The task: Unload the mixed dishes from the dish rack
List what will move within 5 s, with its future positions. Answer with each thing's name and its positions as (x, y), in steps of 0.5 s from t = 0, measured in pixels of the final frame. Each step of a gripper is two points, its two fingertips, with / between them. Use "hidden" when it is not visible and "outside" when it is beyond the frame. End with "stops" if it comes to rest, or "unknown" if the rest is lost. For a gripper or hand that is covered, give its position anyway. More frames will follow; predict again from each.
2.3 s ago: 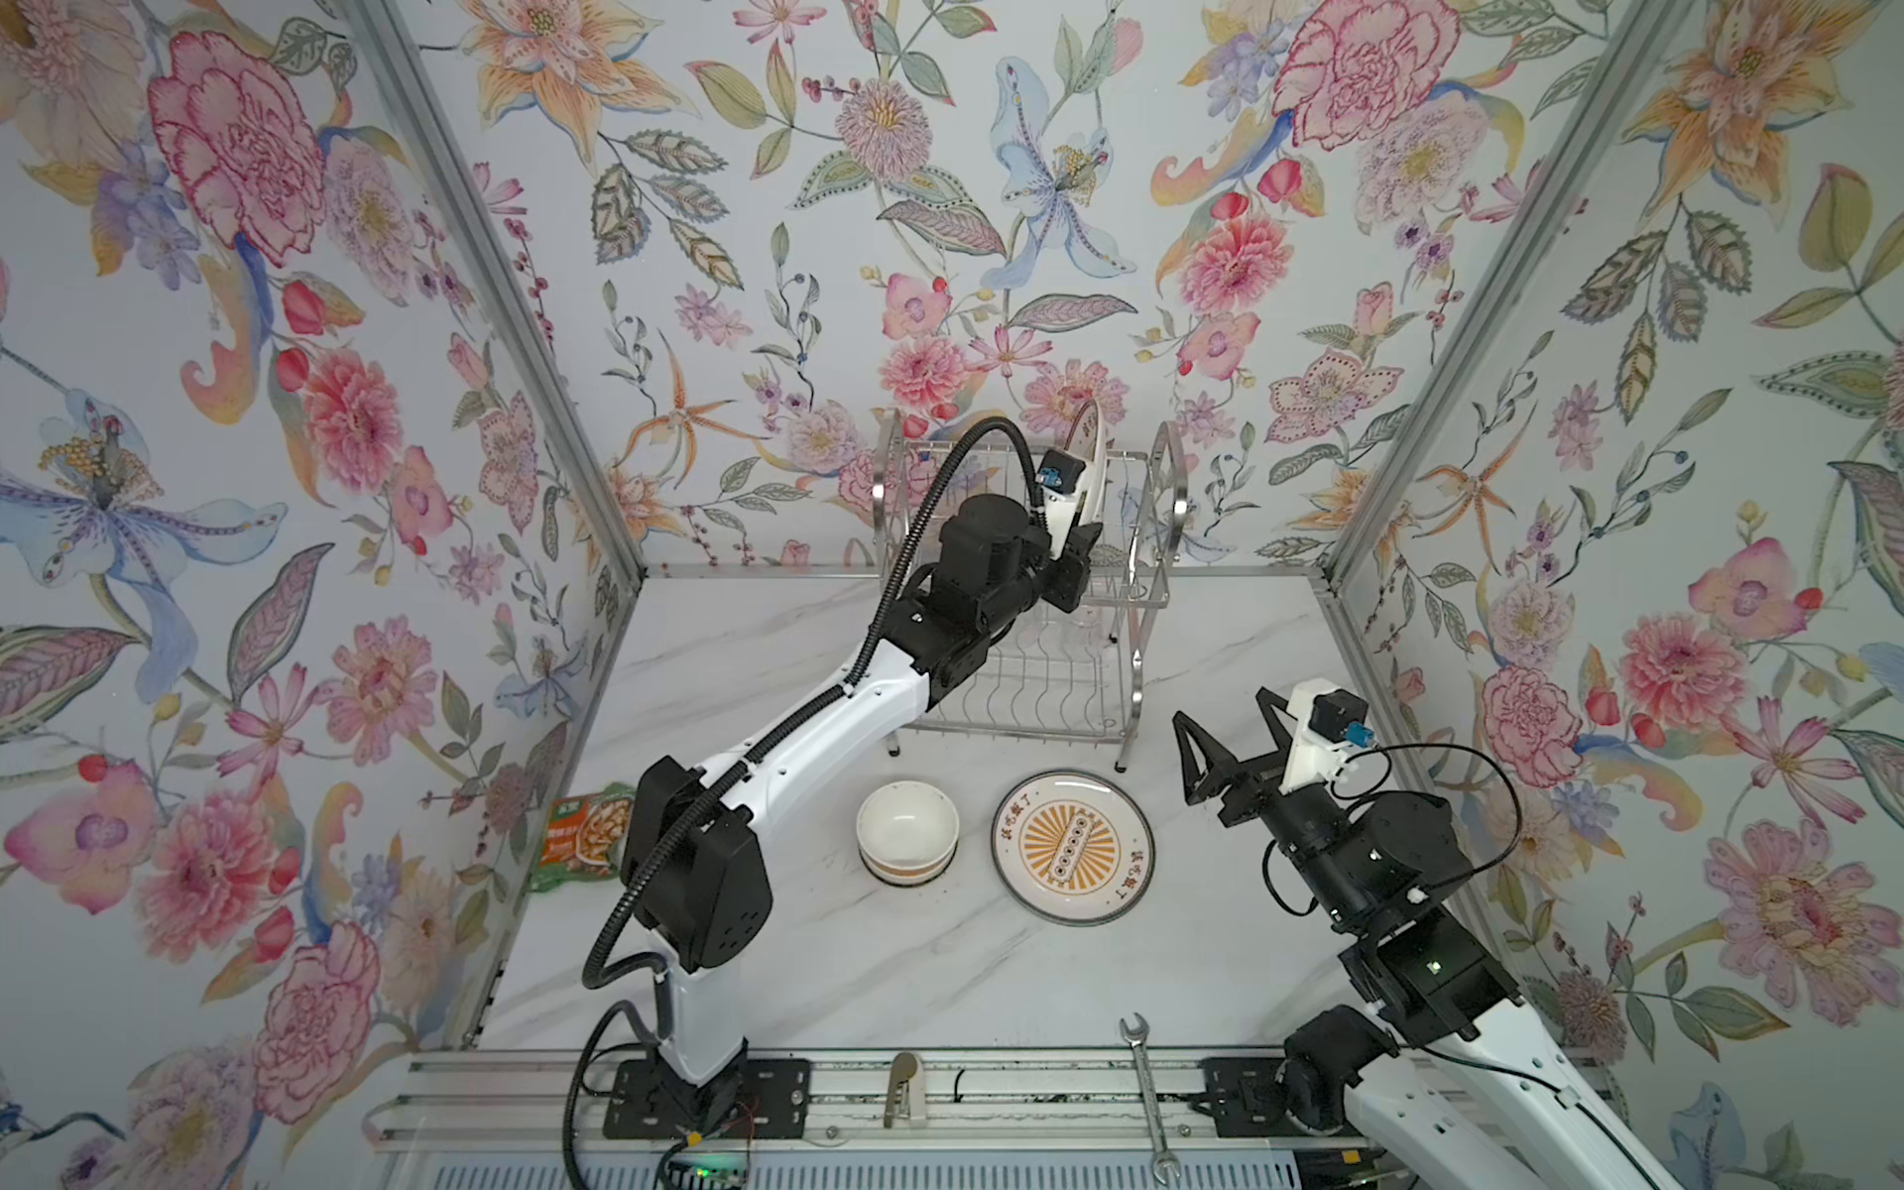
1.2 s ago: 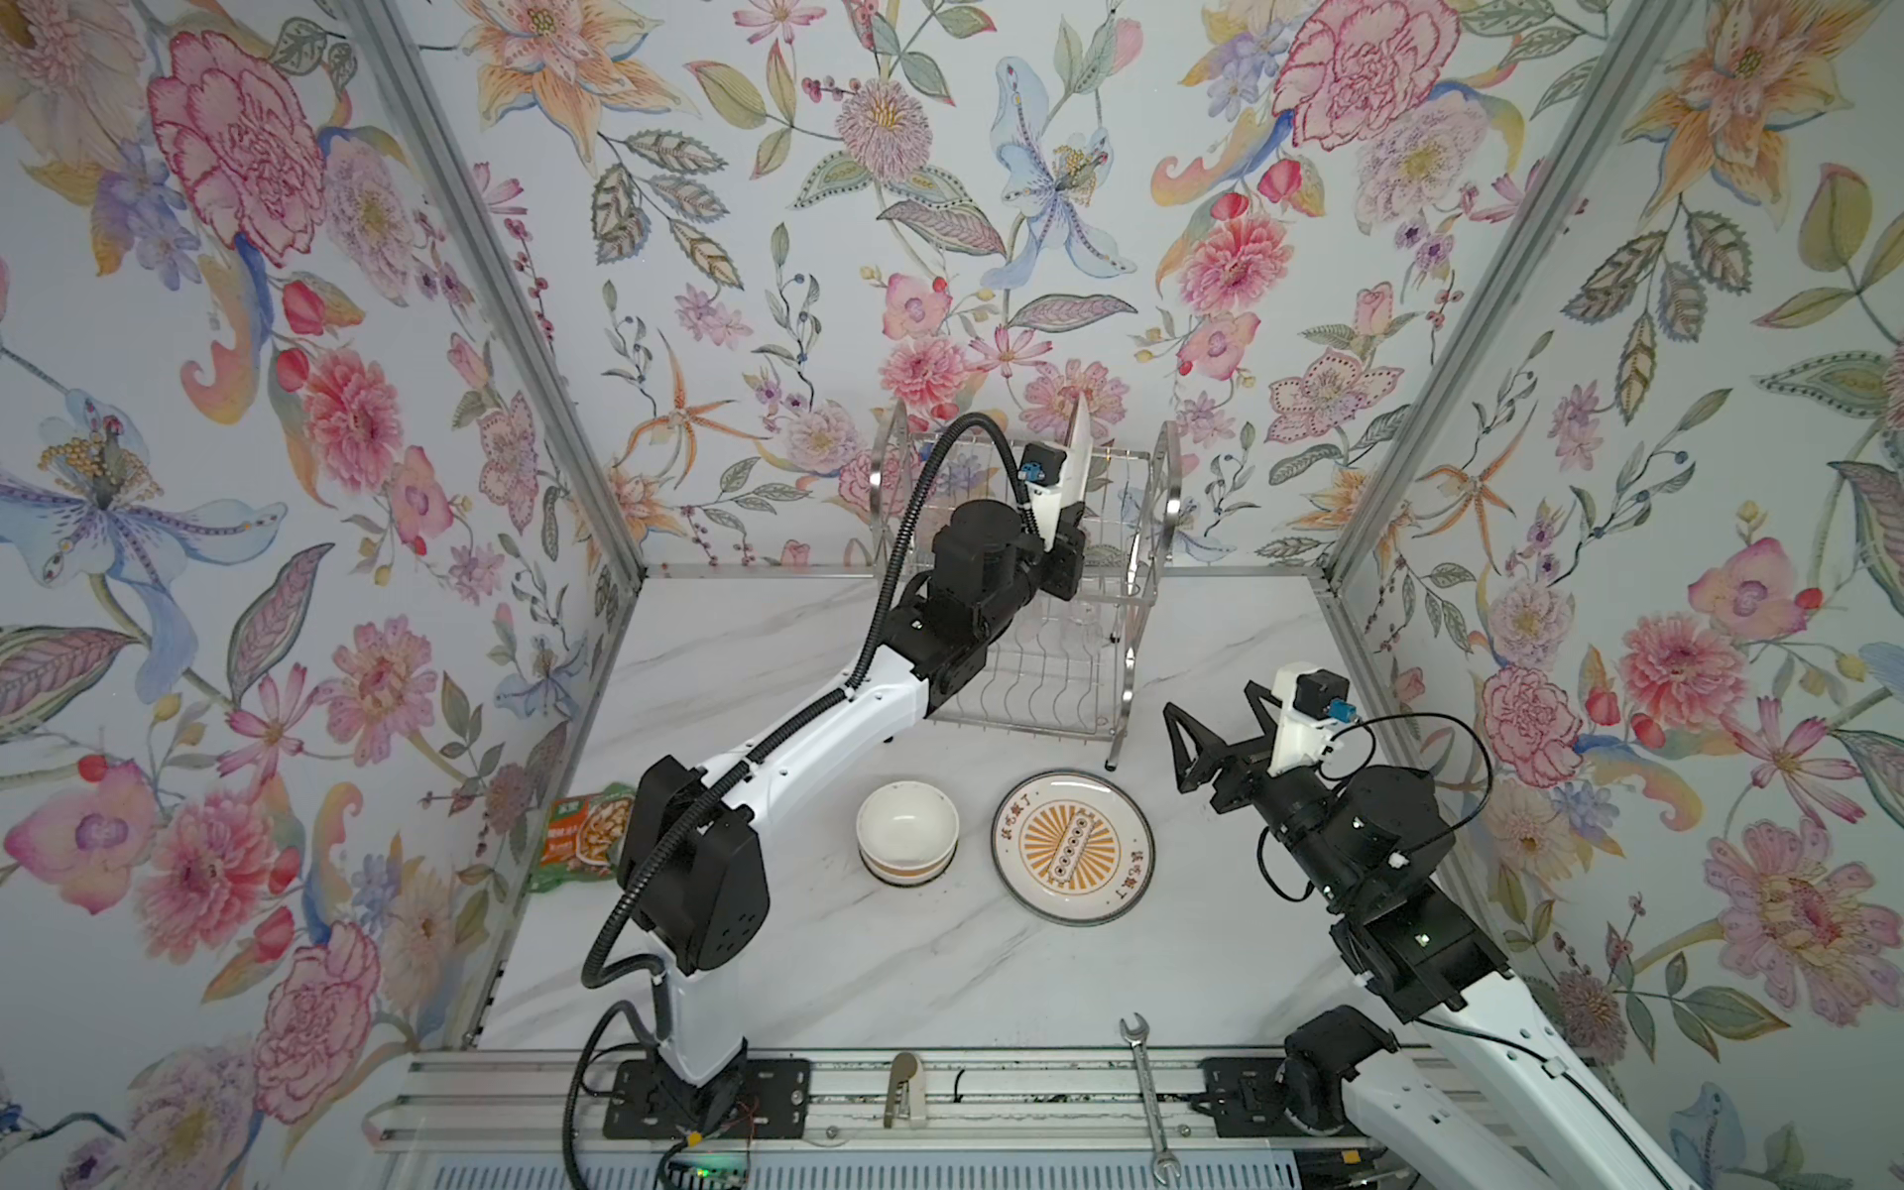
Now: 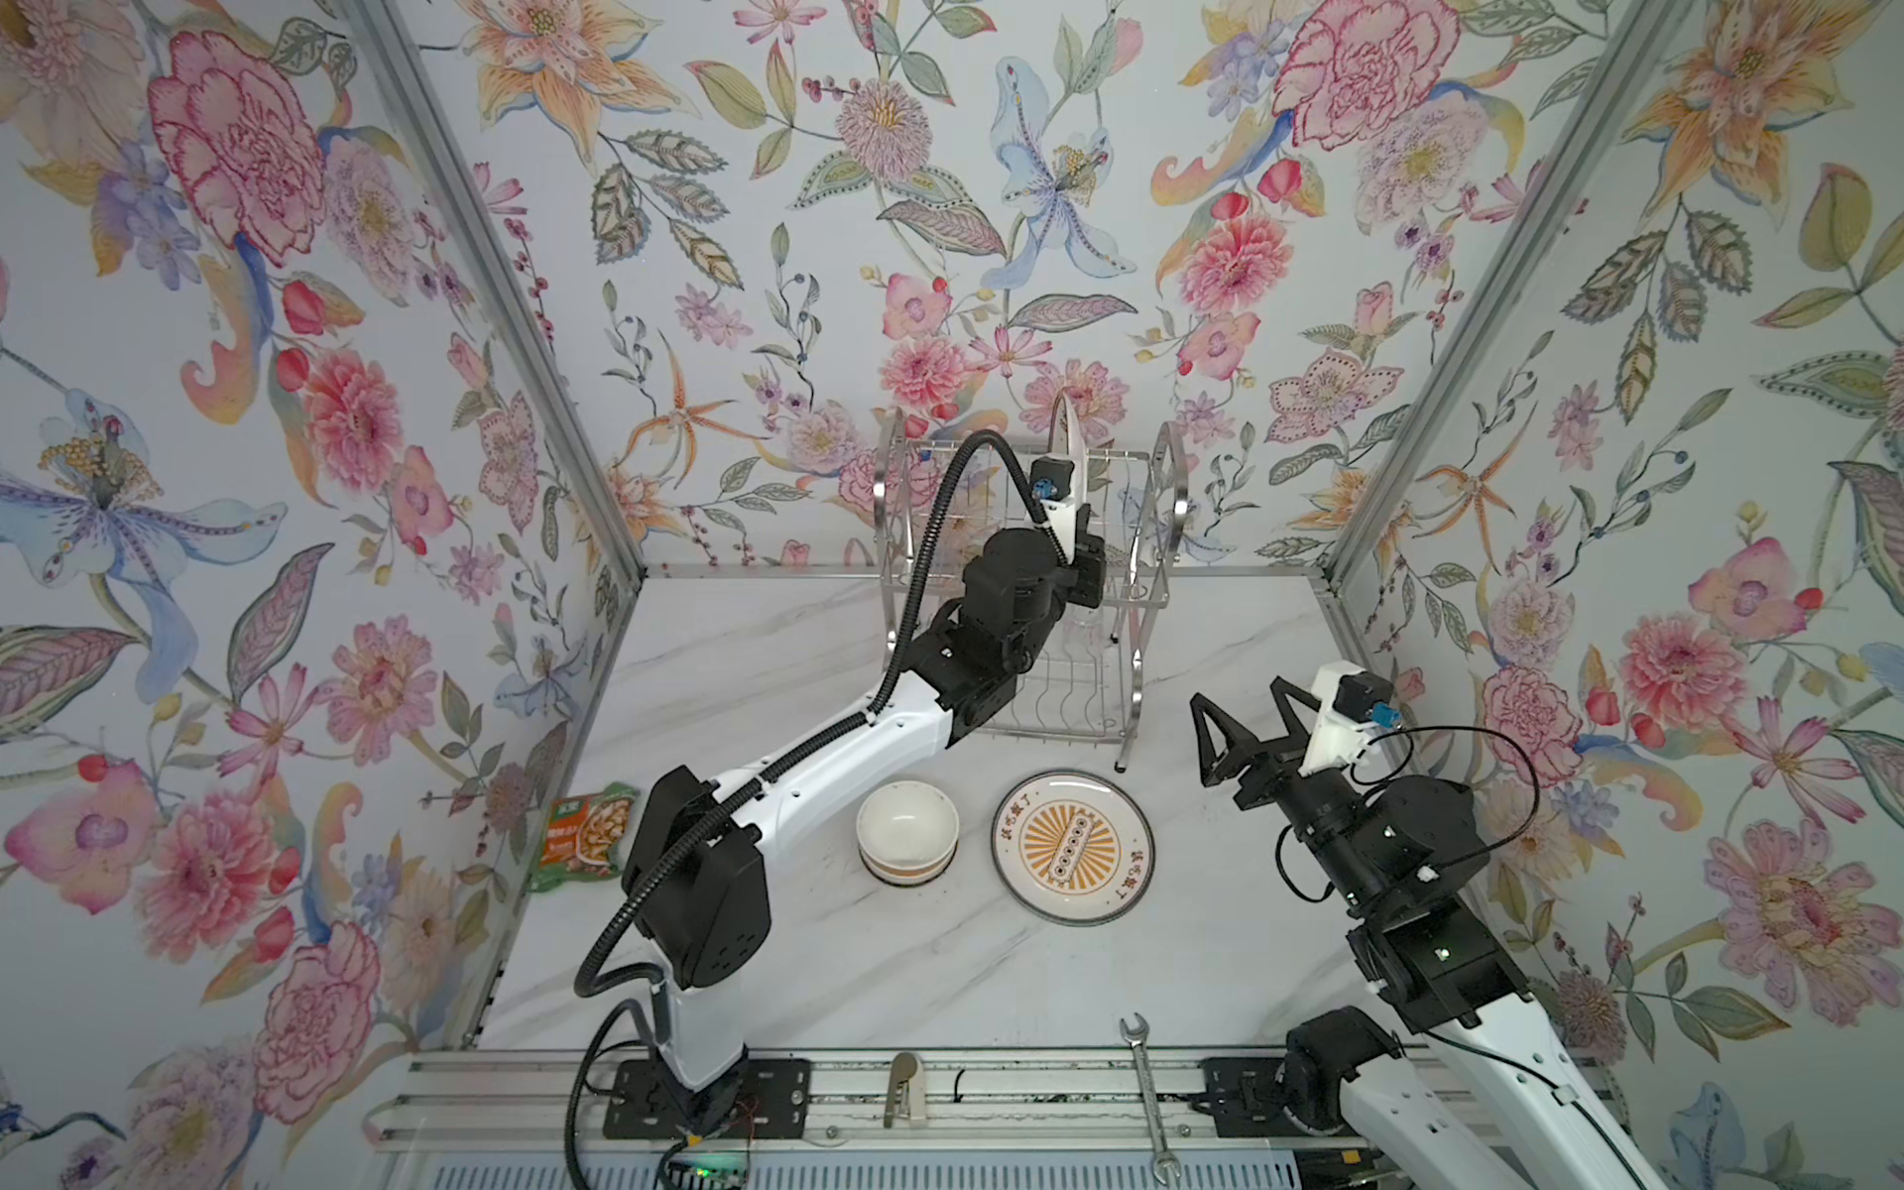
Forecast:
white plate with orange sunburst: (1062, 467) (1083, 393) (1022, 448) (943, 591) (956, 688) (977, 750) (996, 753) (1016, 755) (1020, 753) (1101, 765) (1113, 824)
robot's left gripper: (1080, 505)/(1088, 507) (1091, 450)/(1099, 453) (1019, 519)/(1028, 525) (940, 658)/(947, 666) (947, 777)/(950, 785) (981, 795)/(981, 802) (1003, 801)/(1002, 807) (1010, 806)/(1009, 812) (1010, 798)/(1007, 809) (969, 744)/(993, 819) (896, 717)/(957, 796)
robot's right gripper: (1194, 697)/(1270, 683) (1185, 698)/(1257, 686) (1189, 691)/(1253, 693) (1164, 691)/(1213, 704) (1146, 692)/(1189, 713) (1106, 720)/(1146, 739) (1084, 738)/(1113, 752) (1082, 747)/(1096, 754) (1088, 737)/(1090, 739) (1167, 759)/(1170, 761) (1176, 818)/(1179, 820)

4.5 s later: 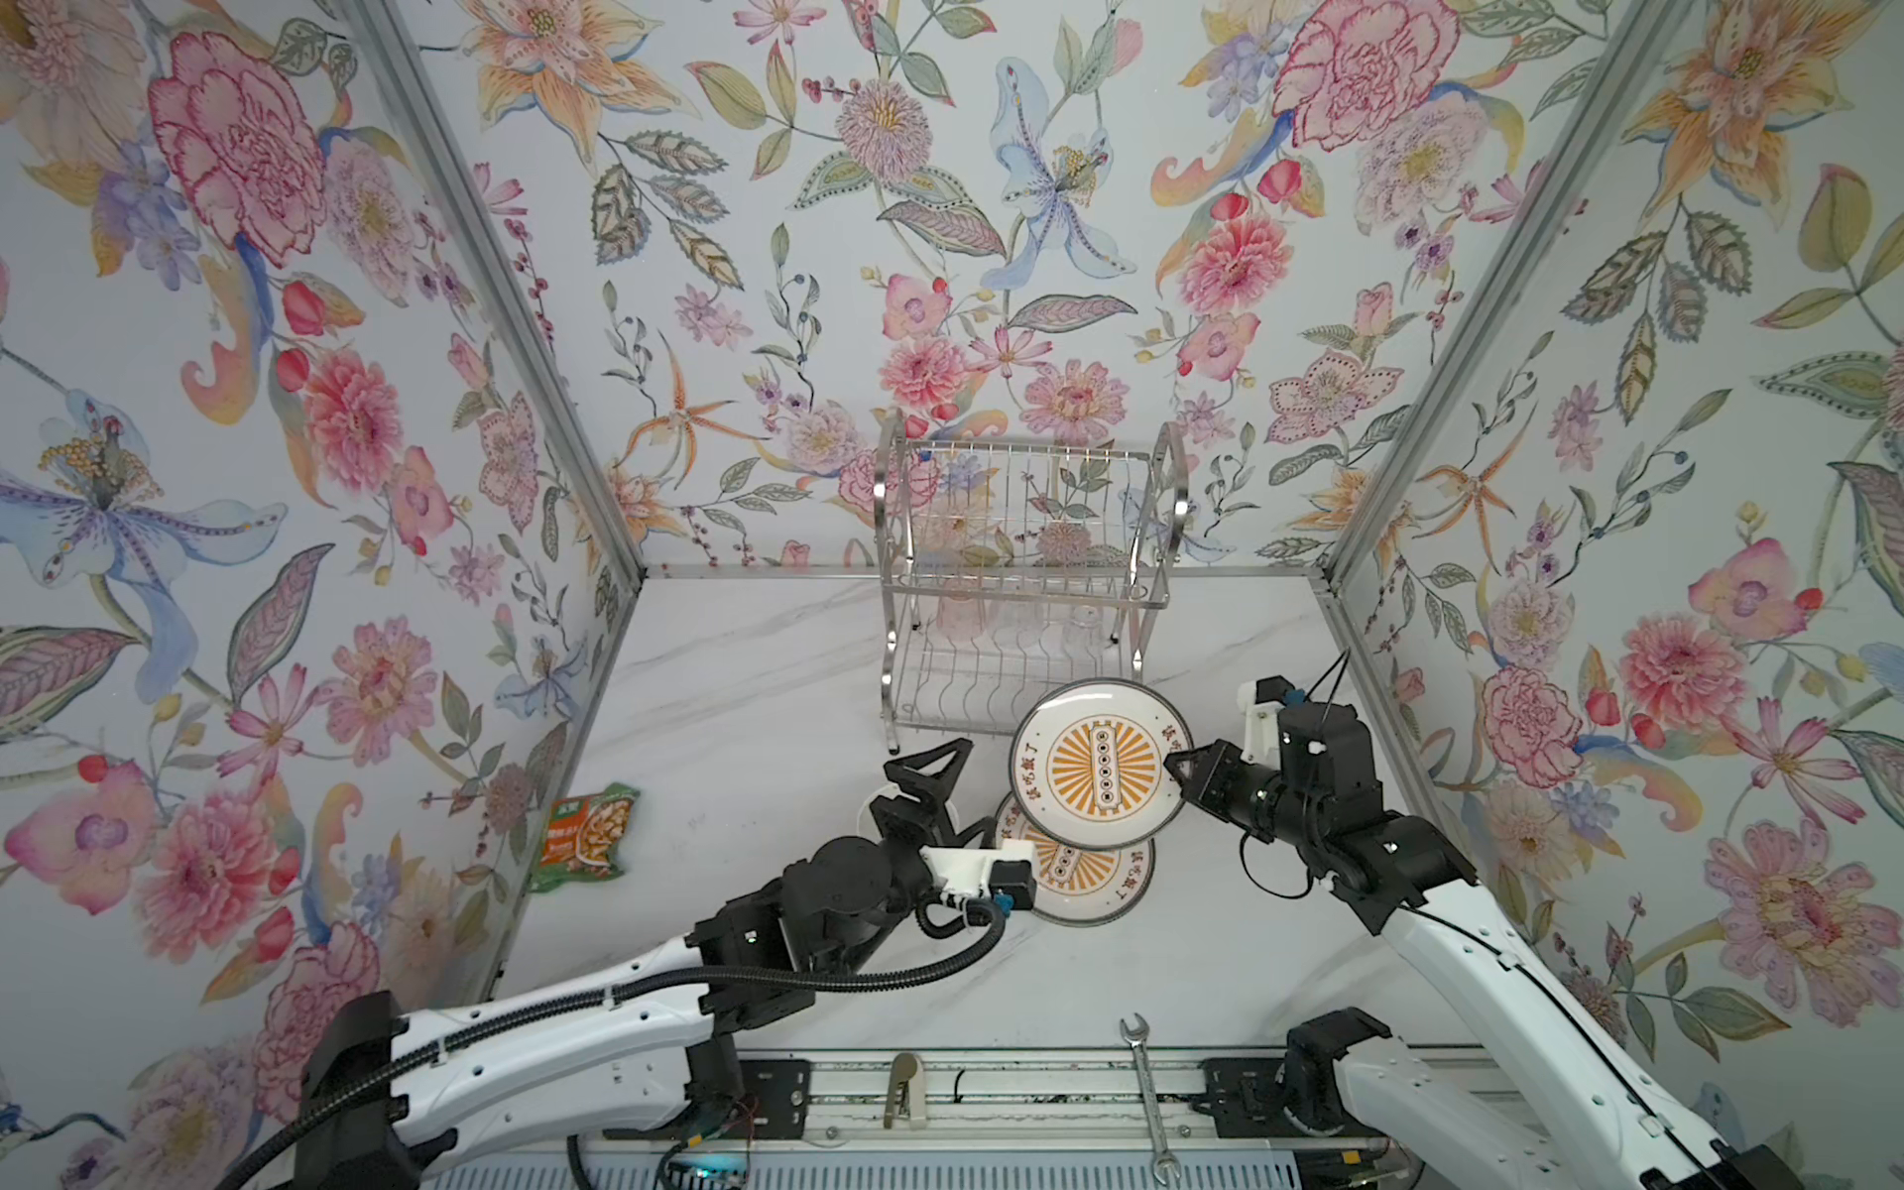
white plate with orange sunburst: (1101, 765) (1113, 824) (1107, 832) (1097, 836) (1092, 839) (1076, 839) stops
robot's left gripper: (969, 744)/(993, 819) (896, 717)/(956, 796) (935, 730)/(984, 807) (925, 718)/(977, 789) (908, 709)/(965, 775) (881, 689)/(945, 749) (843, 664)/(914, 704) (839, 658)/(904, 681) (848, 657)/(904, 671) (861, 669)/(900, 675) (871, 672)/(902, 675)
robot's right gripper: (1167, 759)/(1170, 761) (1176, 818)/(1179, 820) (1168, 831)/(1171, 833) (1155, 831)/(1158, 833) (1151, 831)/(1163, 841) (1127, 829)/(1153, 845) (1127, 806)/(1177, 828) (1148, 780)/(1214, 787) (1149, 781)/(1216, 784) stops

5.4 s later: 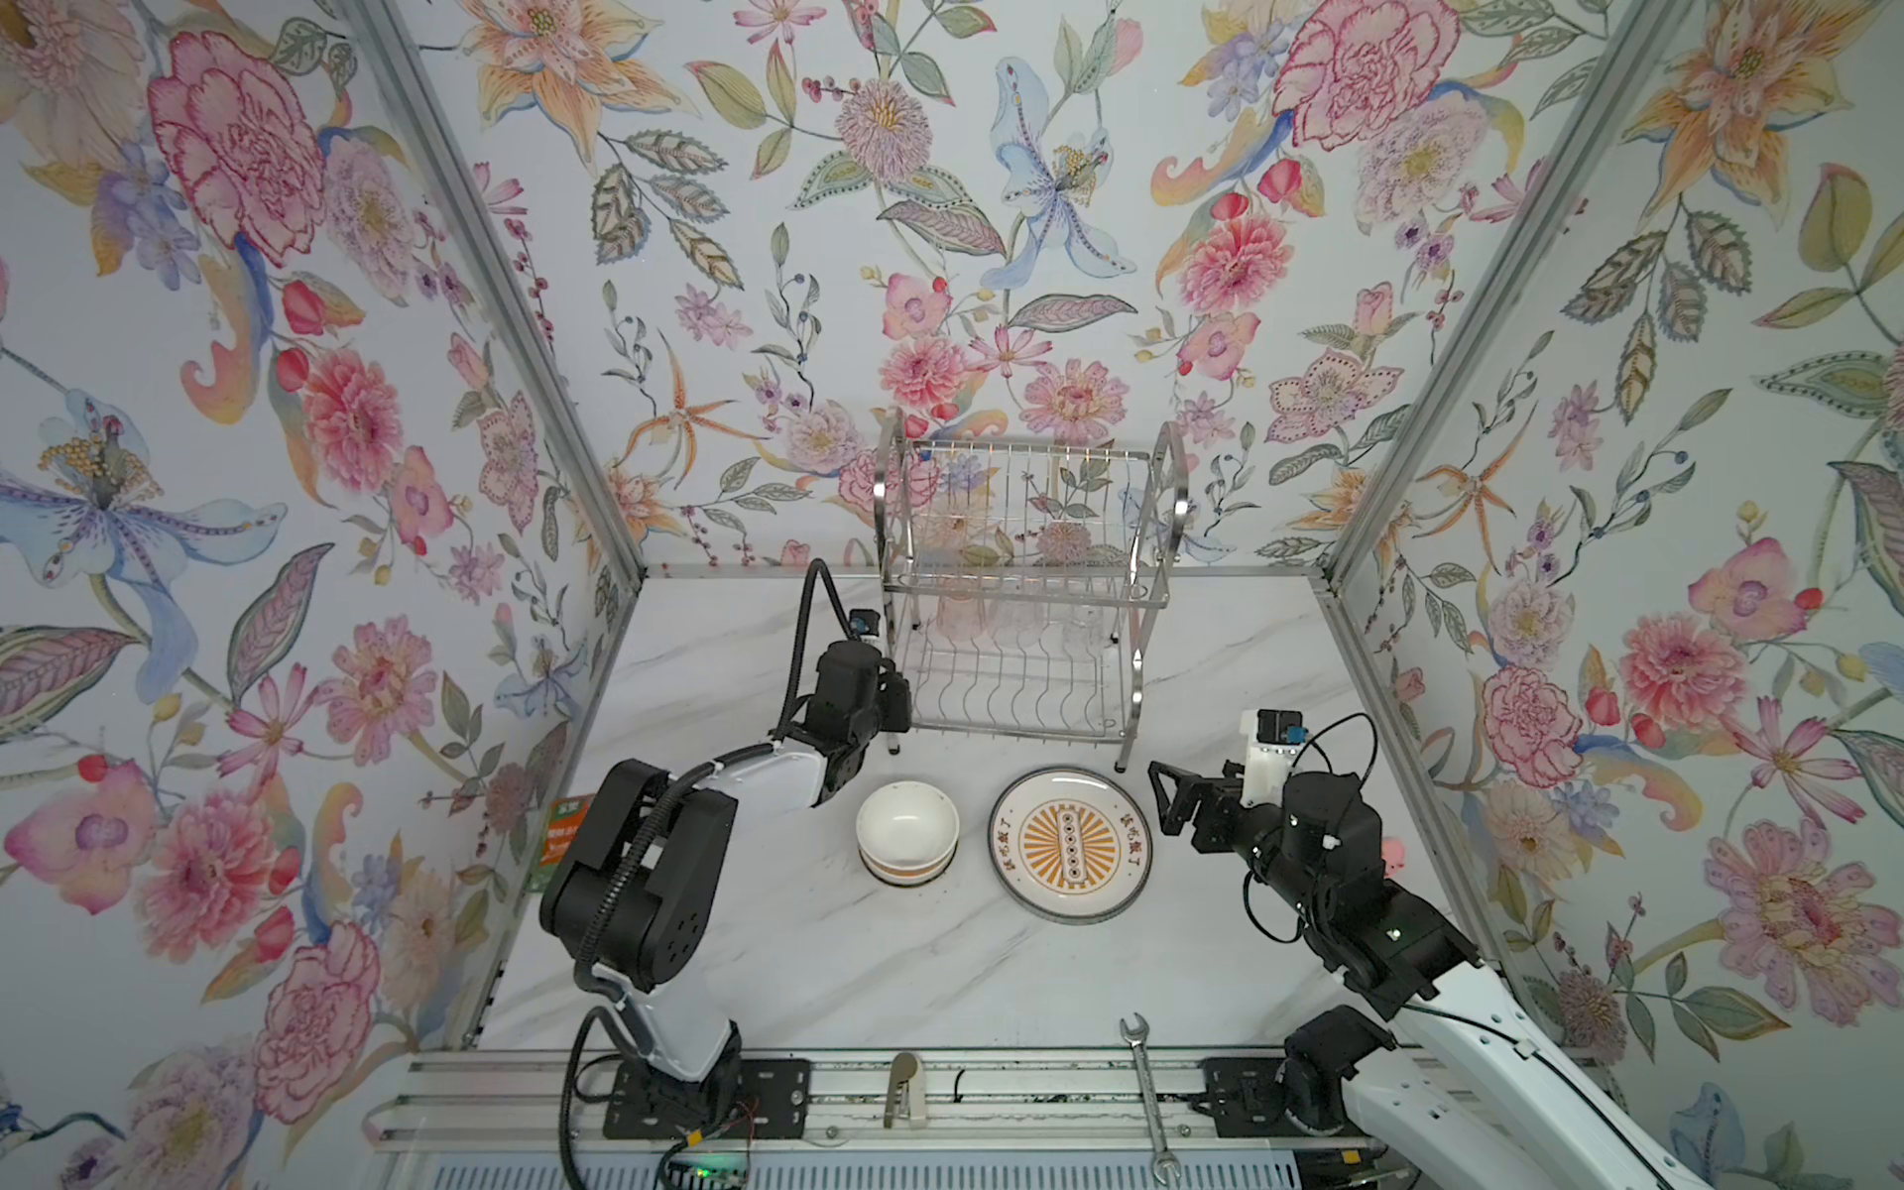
robot's right gripper: (1152, 766)/(1223, 767) (1149, 764)/(1220, 762) (1113, 755)/(1183, 736) (1041, 739)/(1107, 694) (1032, 692)/(1096, 649) (1019, 671)/(1081, 635) (1026, 633)/(1092, 605) (1024, 617)/(1088, 593) (1023, 607)/(1086, 587) (1030, 610)/(1087, 595) (1036, 592)/(1082, 582)

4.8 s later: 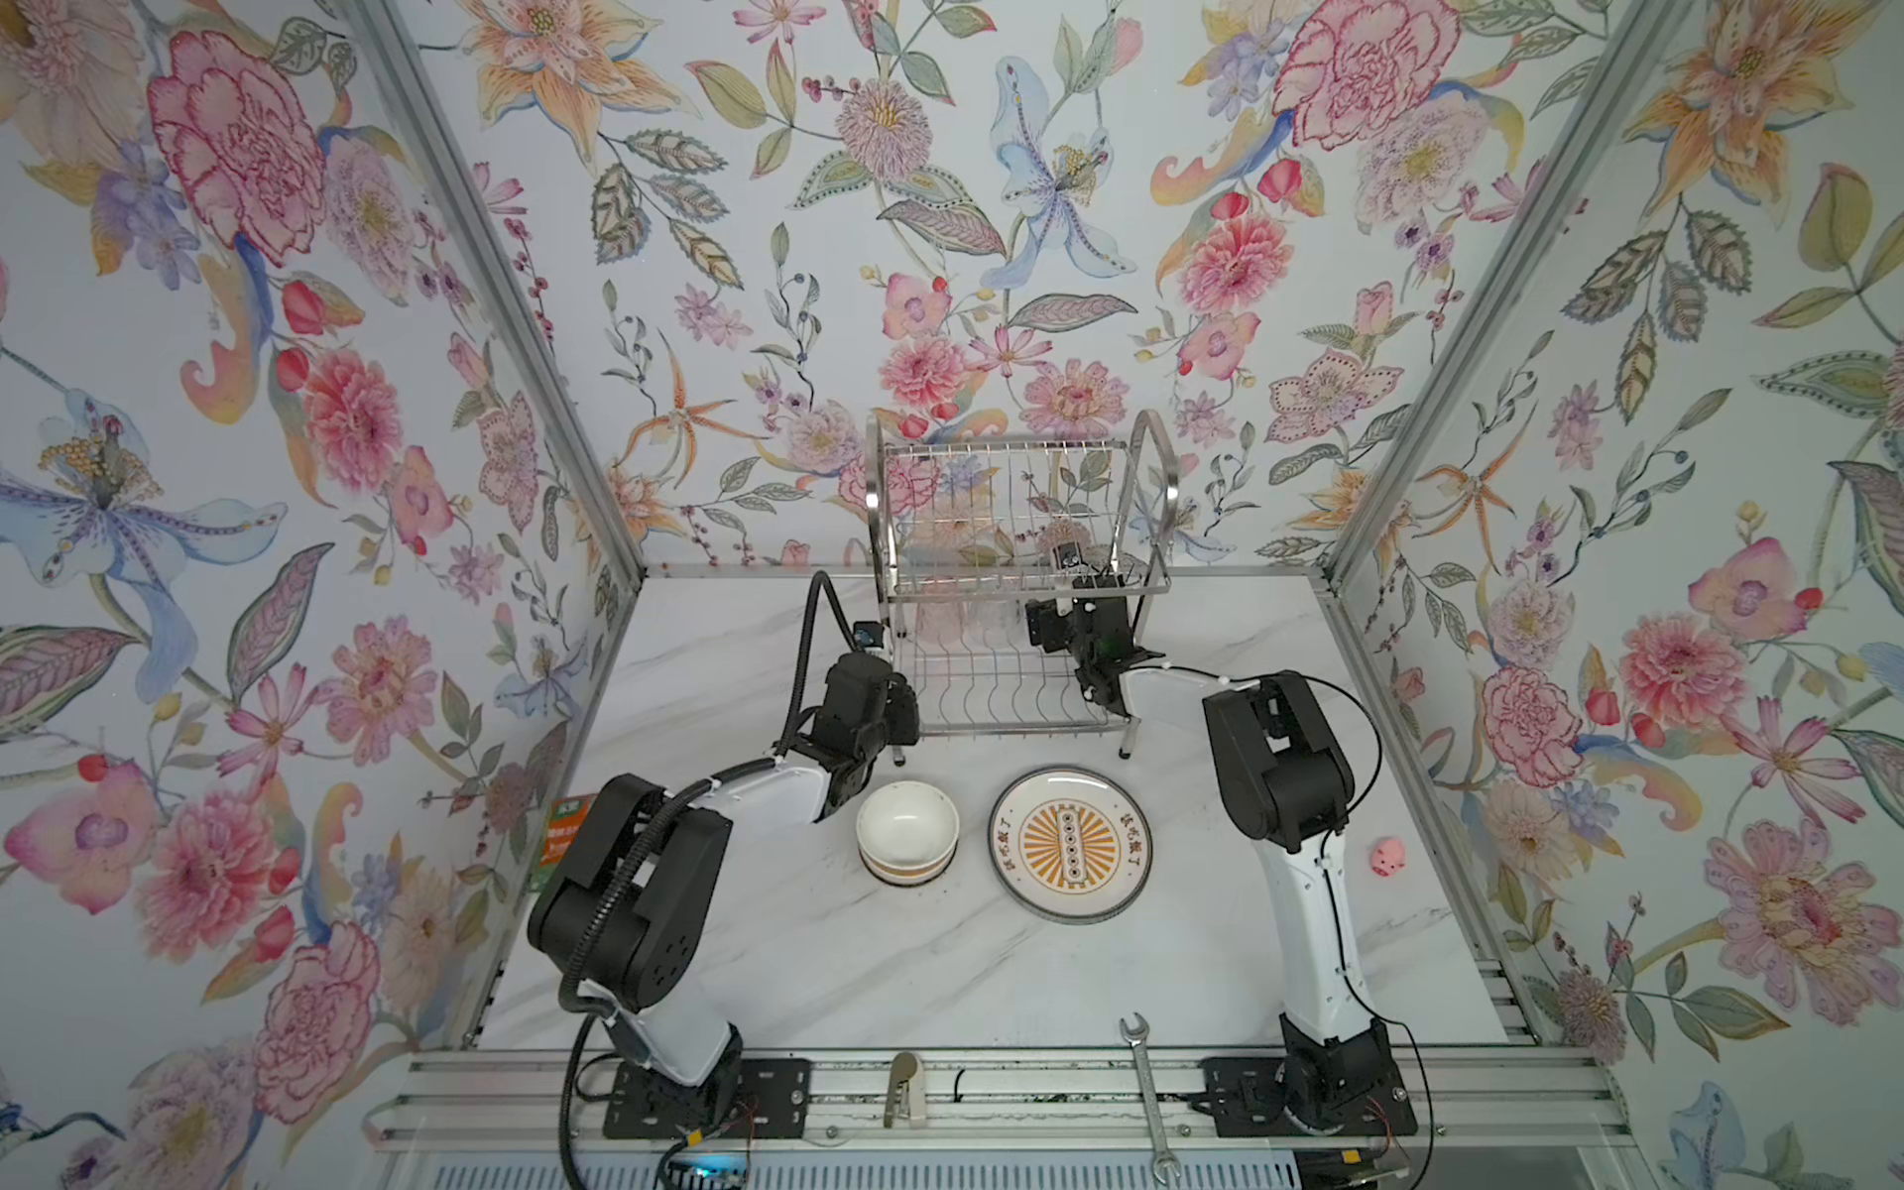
clear drinking glass: (1038, 613) (1044, 613) (1044, 619) (1042, 632) (1043, 642) (1044, 662) (1063, 671) (1086, 690) (1089, 696) stops
robot's left gripper: (895, 691)/(905, 691) (895, 692)/(904, 692) (894, 692)/(904, 692) (894, 692)/(904, 692) (896, 692)/(908, 692) (891, 681)/(923, 679) (879, 673)/(937, 670) (864, 652)/(926, 653) (903, 661)/(960, 703) (1011, 672)/(1051, 726) (1058, 680)/(1084, 718)
robot's right gripper: (1032, 599)/(1084, 586) (1038, 591)/(1074, 582) (1038, 602)/(1070, 594) (1032, 620)/(1064, 610) (1034, 624)/(1066, 610) (1030, 646)/(1061, 628) (1047, 650)/(1074, 634) (1071, 663)/(1088, 663) (1073, 654)/(1082, 672) (1063, 656)/(1069, 679) (1069, 662)/(1072, 686)

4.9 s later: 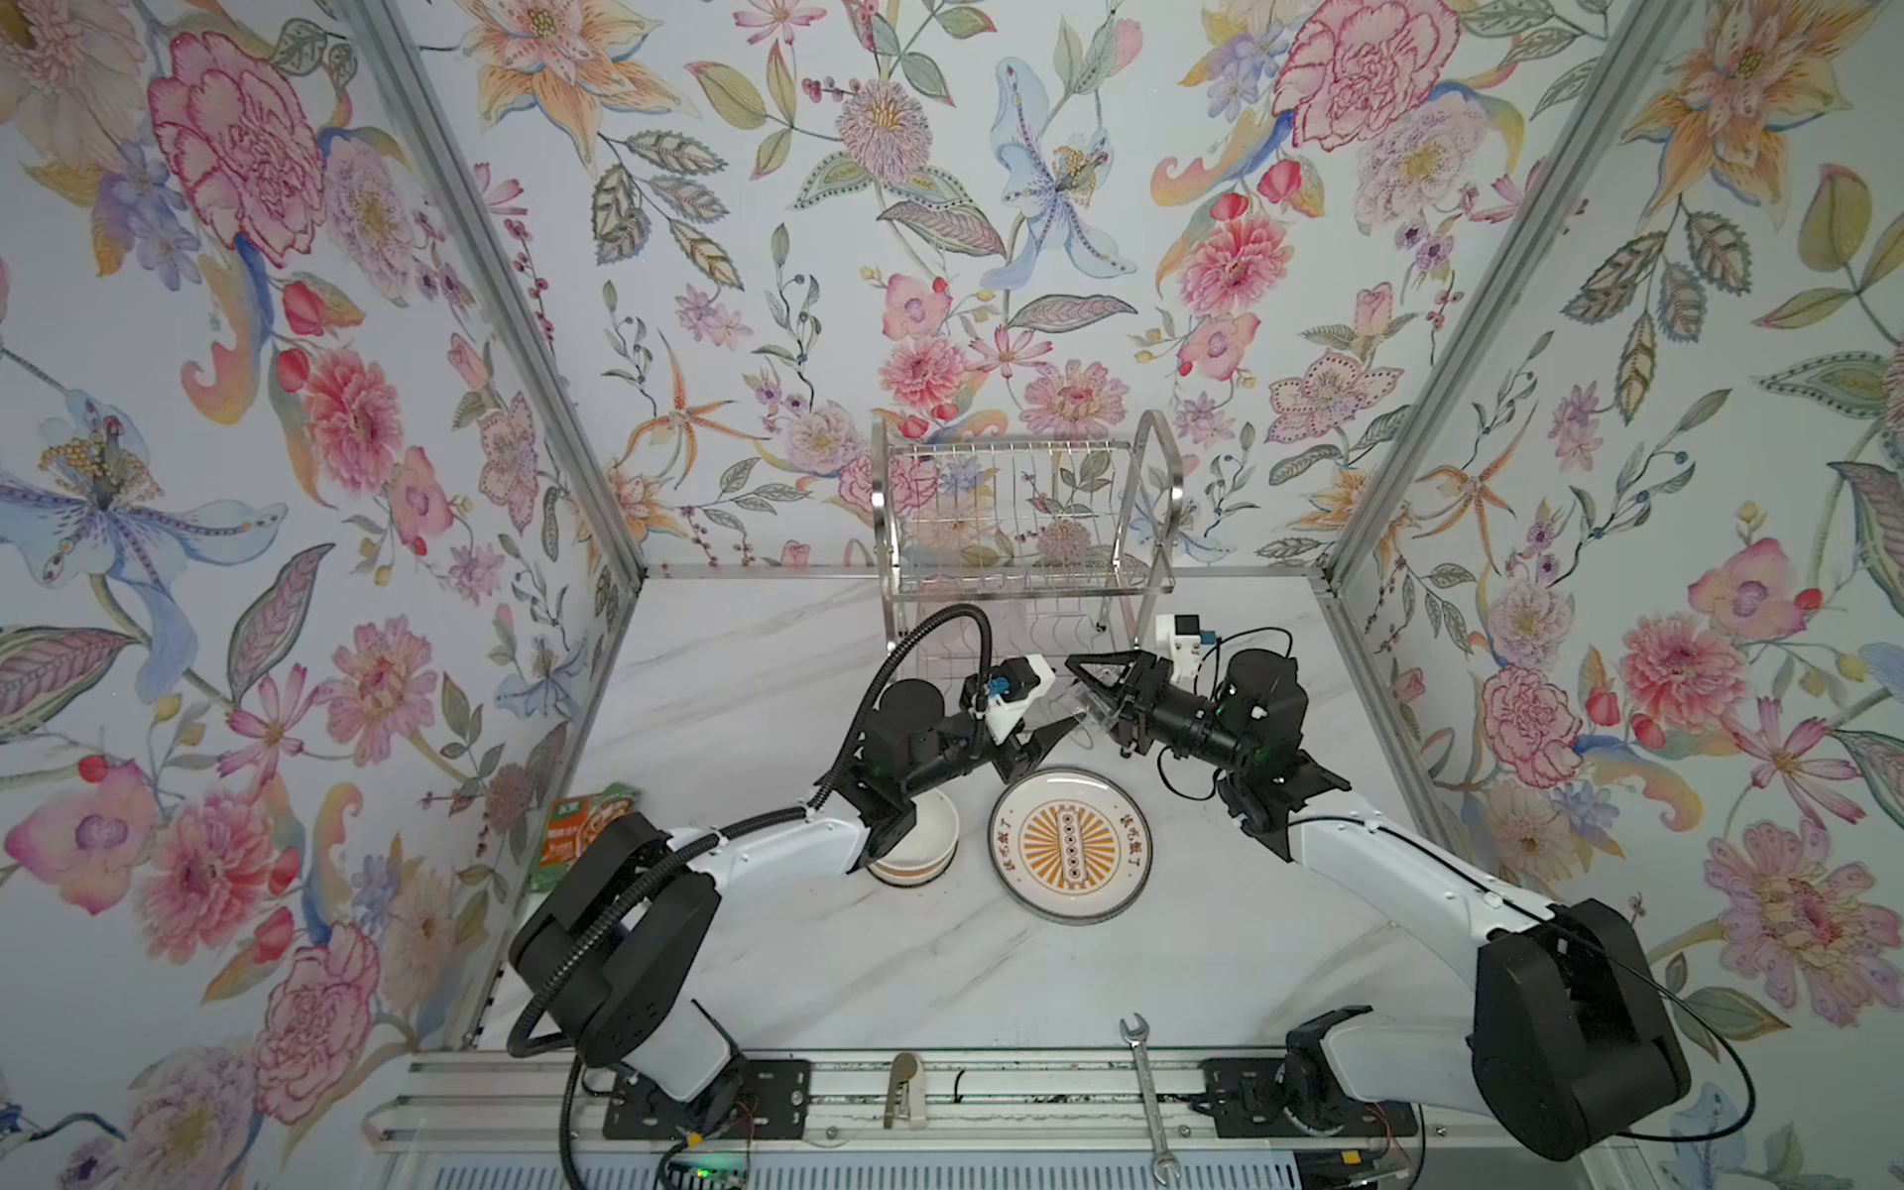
clear drinking glass: (1086, 708) (1086, 711) (1088, 714) (1077, 708) (936, 655) (796, 603) (724, 631) (678, 673) (663, 689) (652, 702) (649, 704)
robot's left gripper: (1055, 674)/(1083, 716) (1070, 686)/(1085, 708) (1077, 691)/(1082, 697) (1055, 690)/(1060, 696) (942, 629)/(949, 633) (754, 574)/(762, 575) (695, 639)/(702, 640) (653, 681)/(659, 681) (636, 697)/(642, 697) stops
robot's right gripper: (1069, 661)/(1072, 685) (1072, 666)/(1074, 690) (1073, 664)/(1075, 688) (1114, 654)/(1129, 683) (1103, 713)/(1153, 682) (1037, 786)/(1089, 713) (1005, 823)/(1054, 740) (1025, 813)/(1082, 733) (1017, 820)/(1072, 743) stops

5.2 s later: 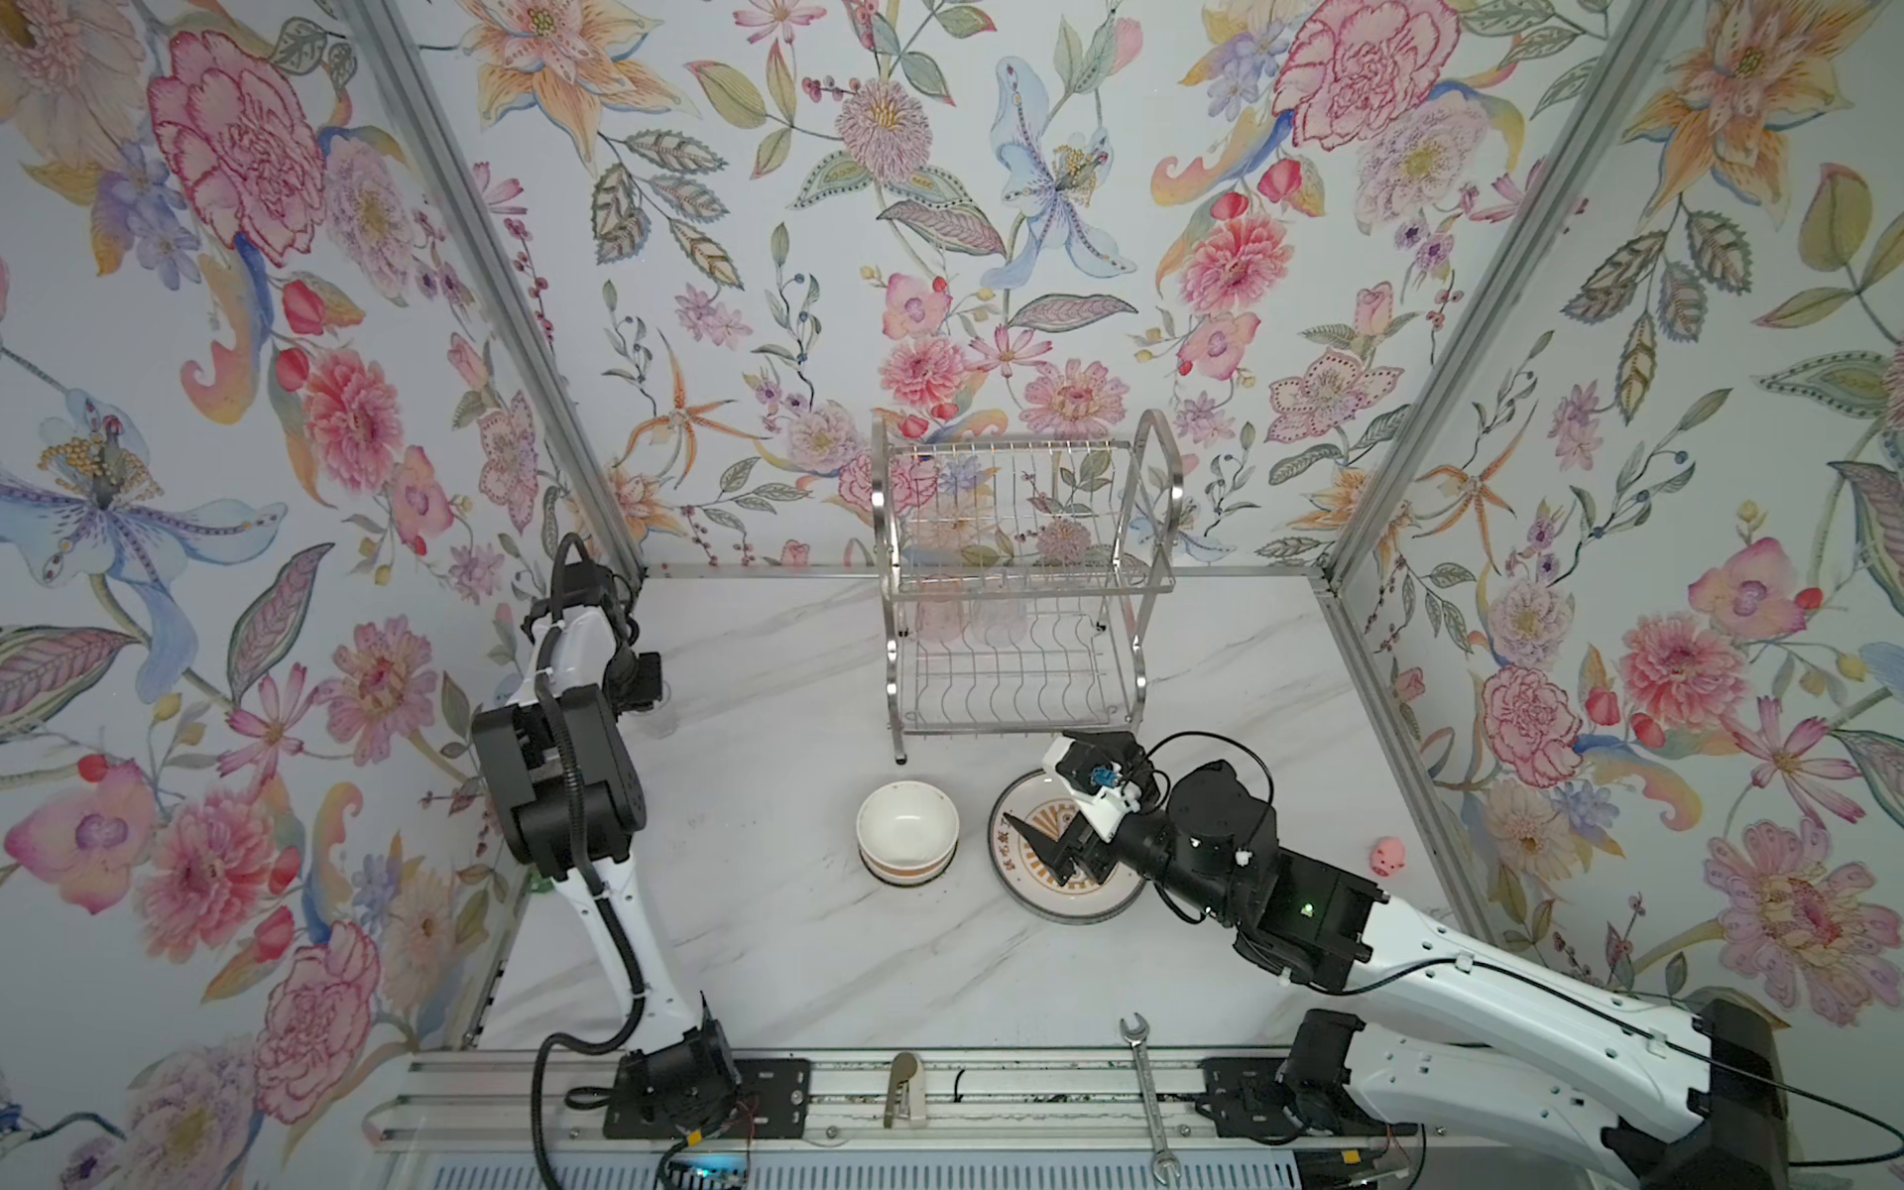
robot's left gripper: (619, 710)/(643, 707) (594, 681)/(647, 673) (580, 619)/(663, 611) (690, 644)/(776, 675) (746, 679)/(826, 718) (791, 698)/(864, 745) stops
robot's right gripper: (1007, 814)/(1064, 737) (1035, 788)/(1103, 718) (1097, 757)/(1174, 707) (1053, 761)/(1118, 711) (1037, 730)/(1096, 687) (1005, 684)/(1058, 643) (989, 647)/(1039, 610) (976, 615)/(1025, 579) (970, 607)/(1013, 574) (977, 608)/(1010, 584) (987, 624)/(1021, 599)

